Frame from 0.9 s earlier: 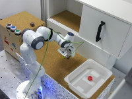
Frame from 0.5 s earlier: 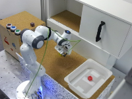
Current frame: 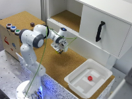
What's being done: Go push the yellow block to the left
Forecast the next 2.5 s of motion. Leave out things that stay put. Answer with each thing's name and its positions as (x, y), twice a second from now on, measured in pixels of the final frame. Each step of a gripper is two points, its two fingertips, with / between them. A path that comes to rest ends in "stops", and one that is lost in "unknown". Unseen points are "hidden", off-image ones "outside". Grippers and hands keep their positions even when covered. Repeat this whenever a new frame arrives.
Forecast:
yellow block: (57, 52) (53, 49) (50, 47) stops
gripper: (60, 49)/(60, 49) (56, 47)/(56, 47) (53, 45)/(53, 45) (52, 43)/(52, 43) (53, 42)/(49, 40) (54, 44)/(48, 41)

